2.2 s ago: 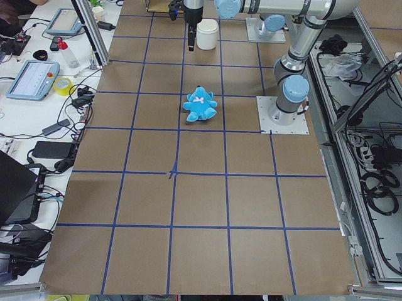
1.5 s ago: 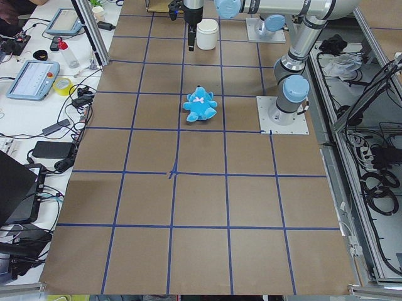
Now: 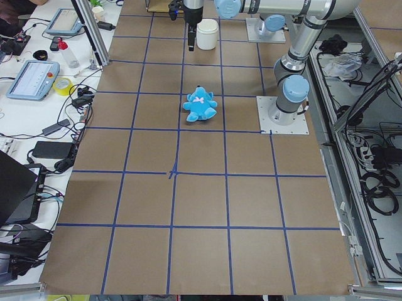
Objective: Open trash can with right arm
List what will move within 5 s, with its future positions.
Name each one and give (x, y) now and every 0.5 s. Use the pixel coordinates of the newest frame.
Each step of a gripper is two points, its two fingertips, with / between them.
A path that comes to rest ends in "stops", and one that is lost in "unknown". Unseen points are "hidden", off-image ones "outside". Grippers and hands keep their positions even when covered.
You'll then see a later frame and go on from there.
robot's right gripper: outside outside outside outside (201, 1)/(201, 1) (202, 4)/(202, 4) (204, 7)/(204, 7) (207, 13)/(207, 13) (204, 15)/(204, 15) (204, 17)/(204, 17) (206, 20)/(206, 20)

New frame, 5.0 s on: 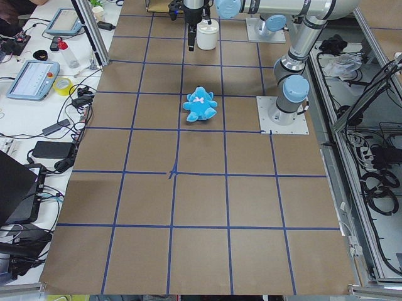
robot's right gripper: (206, 19)/(206, 19) (205, 17)/(205, 17) (204, 7)/(204, 7) outside outside outside outside outside outside outside outside

